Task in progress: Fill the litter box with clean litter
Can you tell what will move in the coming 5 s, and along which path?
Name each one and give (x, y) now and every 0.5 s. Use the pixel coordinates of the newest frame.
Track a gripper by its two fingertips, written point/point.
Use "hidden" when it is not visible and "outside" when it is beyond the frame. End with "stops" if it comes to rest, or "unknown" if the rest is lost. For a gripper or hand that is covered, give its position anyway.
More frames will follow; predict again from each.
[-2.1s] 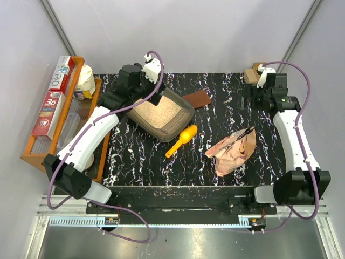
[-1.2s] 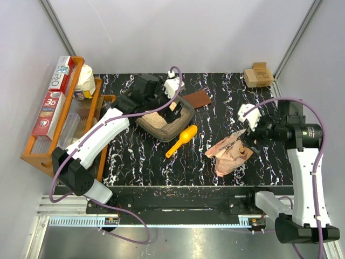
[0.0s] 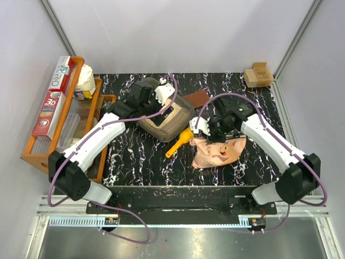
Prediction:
pink cat litter bag: (218, 152) (208, 148) (208, 148) (208, 148) (207, 148) (189, 151) (172, 155) (165, 157) (163, 158) stops
yellow plastic scoop: (182, 141) (182, 141) (182, 141) (182, 141) (182, 141) (181, 138) (180, 137) (180, 138) (181, 138) (191, 134) (202, 130)
black bag clip: (224, 138) (215, 137) (215, 137) (215, 137) (214, 137) (195, 140) (177, 143) (169, 145) stops
robot's left gripper: (152, 103)/(165, 117) (161, 110)/(171, 125) (161, 136)/(166, 149) (182, 118)/(186, 135) (193, 134)/(193, 138) (175, 139)/(175, 139) (154, 150)/(154, 150) (142, 152)/(142, 153) (140, 150)/(140, 155) (145, 148)/(145, 153) (154, 143)/(154, 148)
robot's right gripper: (208, 142)/(208, 142) (197, 138)/(197, 131) (211, 121)/(221, 109) (224, 117)/(237, 110) (226, 119)/(239, 112) (223, 121)/(234, 114) (207, 124)/(216, 115) (189, 132)/(196, 120) (183, 139)/(192, 128) (203, 130)/(214, 122) (207, 124)/(216, 113)

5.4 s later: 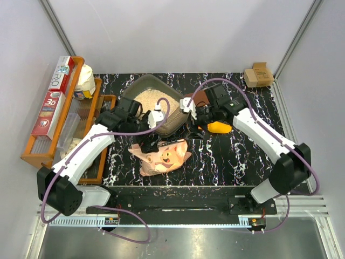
pink cat litter bag: (161, 157) (161, 157) (161, 157) (161, 157) (161, 156) (161, 155) (161, 155) (161, 152) (158, 142) stops
black bag clip: (167, 144) (167, 144) (169, 143) (172, 141) (210, 130) (223, 159) (224, 162) stops
robot's left gripper: (153, 134)/(159, 150) (145, 130)/(155, 140) (140, 131)/(151, 138) (141, 133)/(151, 140) (144, 130)/(154, 137) (141, 129)/(153, 133) (127, 139)/(142, 135) (140, 148)/(144, 142) (141, 129)/(141, 129) (141, 130)/(142, 131) (140, 113)/(147, 123)
robot's right gripper: (186, 137)/(186, 124) (180, 143)/(177, 131) (174, 145)/(172, 136) (172, 141)/(172, 138) (205, 124)/(206, 121) (222, 158)/(227, 152) (219, 125)/(229, 115) (210, 123)/(219, 114) (192, 113)/(199, 102) (156, 129)/(156, 126) (154, 122)/(154, 122)

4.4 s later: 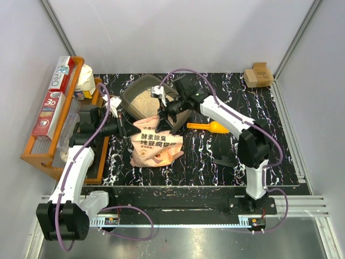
pink cat litter bag: (156, 143) (157, 141) (157, 140) (158, 139) (158, 138) (159, 138) (159, 138) (160, 138) (161, 137) (162, 137) (162, 140)
robot's left gripper: (141, 130)/(141, 130) (139, 116)/(147, 126) (149, 122)/(149, 122) (148, 123)/(148, 123) (148, 122)/(148, 122) (148, 123)/(148, 124) (148, 123)/(148, 123) (147, 123)/(148, 123) (154, 118)/(158, 124) (152, 123)/(152, 123) (150, 125)/(151, 125)
robot's right gripper: (156, 131)/(156, 121) (154, 122)/(154, 122) (157, 122)/(156, 118) (175, 104)/(186, 97) (172, 118)/(182, 112) (172, 124)/(182, 120) (168, 132)/(182, 125) (186, 123)/(199, 117) (184, 126)/(184, 126) (186, 119)/(186, 119) (189, 117)/(189, 117)

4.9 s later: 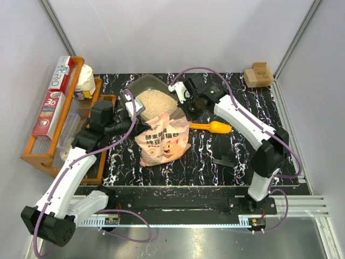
yellow plastic scoop: (210, 127) (210, 127) (210, 127) (210, 127) (210, 127) (210, 127) (210, 127) (210, 127) (213, 129) (211, 105) (199, 87)
robot's left gripper: (150, 126)/(150, 126) (151, 126)/(151, 126) (151, 125)/(151, 125) (151, 125)/(152, 125) (152, 125)/(152, 125) (150, 121)/(152, 124) (143, 96)/(157, 109) (138, 90)/(154, 101) (140, 91)/(154, 102) (150, 94)/(161, 105) (168, 89)/(176, 102)
robot's right gripper: (189, 119)/(189, 119) (182, 123)/(192, 115) (177, 125)/(188, 119) (180, 126)/(196, 120) (194, 131)/(211, 127) (187, 119)/(201, 112) (203, 112)/(214, 104) (207, 130)/(210, 120) (204, 128)/(204, 126) (212, 106)/(212, 104) (193, 81)/(193, 80)

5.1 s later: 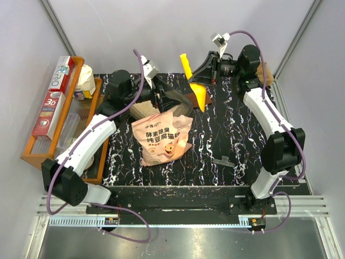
yellow plastic scoop: (194, 83) (184, 84) (184, 89) (174, 92) (171, 93) (171, 94) (173, 97) (175, 100) (176, 103) stops
robot's left gripper: (174, 89)/(181, 101) (189, 89)/(191, 92) (185, 96)/(185, 96) (169, 94)/(169, 94) (162, 92)/(162, 92) (166, 92)/(166, 92) (166, 94)/(166, 94) (174, 99)/(175, 101) (177, 98)/(177, 99) stops
robot's right gripper: (188, 80)/(187, 79) (178, 81)/(178, 79) (184, 78)/(185, 71) (198, 74)/(214, 66) (187, 80)/(197, 73) (180, 82)/(187, 78) (179, 82)/(181, 81) (181, 85)/(182, 84) (185, 87)/(191, 85) (184, 90)/(188, 89) (185, 92)/(187, 91)

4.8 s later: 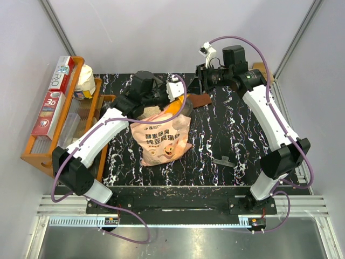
yellow plastic scoop: (178, 104) (180, 103) (193, 90) (198, 92) (192, 104) (185, 112) (182, 115) (183, 120) (177, 124) (178, 122) (184, 117)
robot's left gripper: (178, 97)/(178, 98) (179, 97)/(179, 98) (169, 85)/(175, 102) (159, 107)/(164, 123) (159, 123)/(160, 125) (160, 126)/(160, 126) (157, 123)/(157, 123) (160, 124)/(160, 125) (158, 126)/(158, 126) (157, 126)/(157, 126) (154, 124)/(154, 124)
robot's right gripper: (185, 92)/(188, 90) (185, 92)/(187, 91) (196, 84)/(198, 82) (205, 82)/(207, 80) (196, 92)/(198, 90) (186, 107)/(189, 105) (180, 107)/(183, 106) (183, 121)/(187, 120) (174, 123)/(177, 122) (173, 121)/(176, 122) (181, 112)/(182, 114)

